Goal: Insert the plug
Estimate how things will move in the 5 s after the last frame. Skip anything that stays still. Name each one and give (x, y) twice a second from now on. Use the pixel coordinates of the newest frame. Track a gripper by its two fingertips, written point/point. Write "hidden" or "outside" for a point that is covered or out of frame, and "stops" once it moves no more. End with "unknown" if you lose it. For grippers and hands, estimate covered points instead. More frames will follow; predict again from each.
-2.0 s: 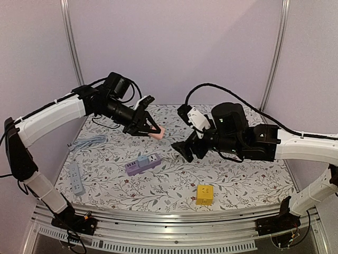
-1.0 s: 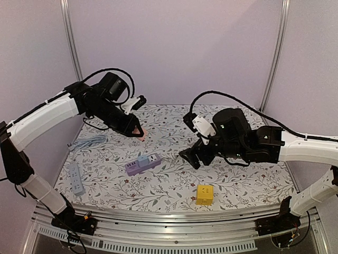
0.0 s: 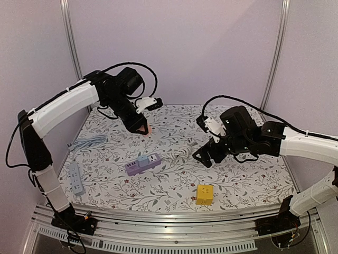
pink cube plug: (145, 129) (149, 139) (151, 144) (152, 149) (153, 151) (153, 155) stops
robot's left gripper: (144, 129)/(147, 134) (149, 138)/(151, 142) (150, 145)/(153, 149) (151, 148)/(154, 152) (151, 151)/(153, 155) (151, 155)/(154, 159) (152, 154)/(154, 158) (151, 155)/(154, 159) (152, 157)/(154, 161) (151, 156)/(154, 161) (152, 134)/(164, 148)
robot's right gripper: (194, 156)/(210, 141) (197, 159)/(213, 144) (198, 162)/(214, 148) (198, 163)/(213, 150) (197, 166)/(211, 154) (196, 167)/(211, 155) (196, 167)/(211, 155) (196, 168)/(211, 155) (196, 169)/(210, 156) (195, 170)/(209, 157) (193, 167)/(207, 153)

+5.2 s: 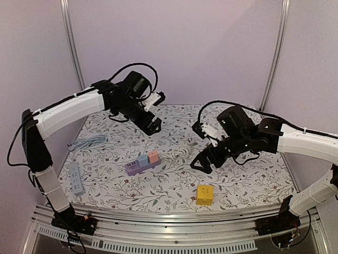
pink cube plug: (153, 157) (153, 157) (153, 157) (153, 157) (153, 157) (153, 157) (153, 157) (153, 157) (153, 157) (161, 157) (171, 157)
purple power strip: (143, 165) (143, 165) (143, 165) (143, 165) (143, 165) (143, 165) (143, 165) (143, 165) (143, 165) (151, 166) (162, 169)
blue cube plug: (143, 161) (143, 161) (143, 161) (143, 161) (143, 161) (143, 161) (143, 161) (143, 161) (143, 161) (152, 161) (164, 163)
light blue power strip: (76, 179) (76, 179) (76, 179) (76, 179) (76, 179) (78, 179) (81, 178) (92, 181) (109, 179) (124, 176) (135, 174)
robot's left gripper: (144, 118)/(159, 130) (82, 137)/(101, 134) (61, 155)/(80, 149) (58, 167)/(75, 159) (64, 172)/(78, 165) (71, 174)/(79, 170) (75, 173)/(83, 170) (87, 174)/(96, 172) (107, 170)/(116, 169) (132, 165)/(141, 165) (159, 164)/(168, 165)
robot's right gripper: (191, 166)/(206, 152) (189, 166)/(203, 152) (187, 167)/(201, 154) (189, 168)/(204, 156) (189, 166)/(204, 155) (192, 165)/(208, 154) (192, 165)/(208, 154) (191, 167)/(207, 156) (198, 172)/(214, 163) (204, 171)/(221, 164) (206, 174)/(224, 166)

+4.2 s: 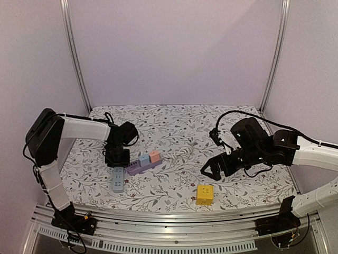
pink cube plug: (155, 157) (165, 157) (176, 157) (185, 158) stops
purple power strip: (144, 165) (155, 167) (166, 169) (176, 171) stops
blue cube plug: (144, 160) (157, 162) (169, 164) (180, 165) stops
light blue power strip: (118, 176) (129, 175) (139, 174) (147, 173) (145, 173) stops
yellow cube socket adapter: (204, 195) (204, 195) (204, 195) (204, 195) (204, 195) (204, 195) (204, 195) (204, 195) (204, 195) (206, 194) (200, 180)
robot's left gripper: (116, 167)/(125, 167) (144, 164)/(153, 165) (159, 164)/(168, 164) (145, 163)/(154, 164) (135, 161)/(153, 164) (118, 144)/(139, 146) (106, 143)/(128, 145) (106, 142)/(127, 145) (107, 143)/(128, 145) (107, 142)/(128, 145) (111, 137)/(131, 141)
robot's right gripper: (201, 172)/(219, 163) (204, 172)/(222, 165) (207, 174)/(225, 167) (202, 180)/(221, 173) (199, 185)/(219, 179) (199, 188)/(221, 184) (198, 190)/(221, 189) (196, 194)/(219, 194) (193, 199)/(215, 199) (199, 198)/(214, 198) (195, 187)/(210, 186)

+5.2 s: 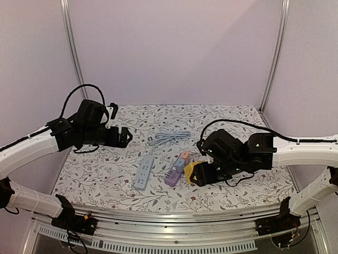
yellow cube socket adapter: (195, 173) (188, 165) (181, 159) (179, 159) (178, 157) (179, 156) (180, 156) (181, 155) (177, 150) (172, 139) (171, 121)
robot's left gripper: (112, 135)/(132, 137) (133, 134)/(147, 131) (148, 144)/(159, 139) (155, 143)/(164, 137) (162, 150)/(171, 145) (168, 156)/(177, 152) (172, 157)/(180, 153) (174, 157)/(181, 154) (172, 156)/(179, 152) (164, 142)/(171, 133) (166, 127)/(169, 113)
robot's right gripper: (191, 179)/(205, 176) (184, 169)/(196, 161) (179, 169)/(190, 160) (177, 169)/(188, 160) (177, 166)/(188, 157) (177, 165)/(189, 156) (177, 164)/(189, 155) (179, 164)/(191, 155) (175, 161)/(197, 149) (175, 153)/(197, 142) (174, 148)/(194, 133)

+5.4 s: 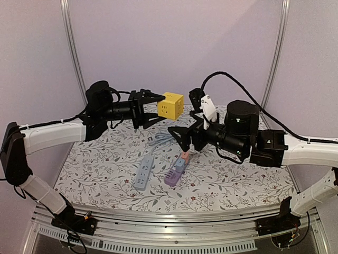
yellow cube socket adapter: (171, 106) (170, 101) (170, 98) (171, 98) (173, 102) (174, 105) (173, 111) (174, 119) (180, 121) (190, 124) (193, 129)
robot's left gripper: (166, 115)/(164, 98) (166, 112)/(163, 95) (166, 107)/(161, 89) (169, 110)/(165, 92) (170, 112)/(166, 94) (170, 116)/(167, 98) (169, 121)/(166, 101) (149, 140)/(156, 120) (118, 155)/(136, 150) (119, 167)/(139, 173) (128, 175)/(146, 182)
robot's right gripper: (169, 129)/(190, 114) (172, 117)/(193, 103) (168, 112)/(187, 97) (164, 112)/(184, 97) (165, 112)/(181, 99) (168, 112)/(179, 103) (166, 115)/(178, 106) (168, 125)/(179, 117) (174, 126)/(185, 118) (187, 129)/(199, 123) (188, 132)/(200, 127)

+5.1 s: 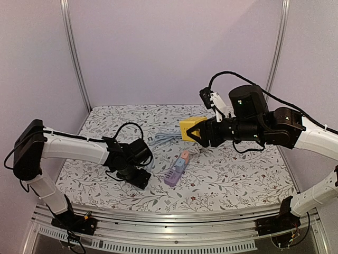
pink cube plug: (185, 157) (185, 157) (201, 163) (207, 165) stops
purple power strip: (176, 171) (176, 171) (194, 179) (201, 182) stops
blue cube plug: (180, 165) (180, 165) (199, 173) (206, 176) stops
light blue power strip: (144, 173) (152, 174) (169, 183) (172, 188) stops
yellow cube socket adapter: (193, 129) (196, 132) (200, 132) (204, 137) (206, 143) (196, 138) (186, 151) (181, 161) (179, 172) (178, 175) (178, 177)
robot's left gripper: (131, 178)/(147, 185) (140, 182)/(148, 186) (159, 191)/(166, 199) (154, 191)/(166, 205) (139, 161)/(157, 175) (109, 149)/(128, 153) (104, 152)/(124, 155) (103, 152)/(123, 155) (97, 149)/(118, 153) (90, 146)/(112, 151) (90, 143)/(111, 149)
robot's right gripper: (188, 132)/(200, 127) (190, 135)/(202, 130) (195, 134)/(207, 129) (198, 139)/(211, 134) (200, 147)/(213, 142) (192, 138)/(204, 134) (180, 154)/(191, 150) (177, 164)/(187, 159) (173, 175)/(184, 169) (173, 178)/(184, 171) (173, 180)/(183, 174)

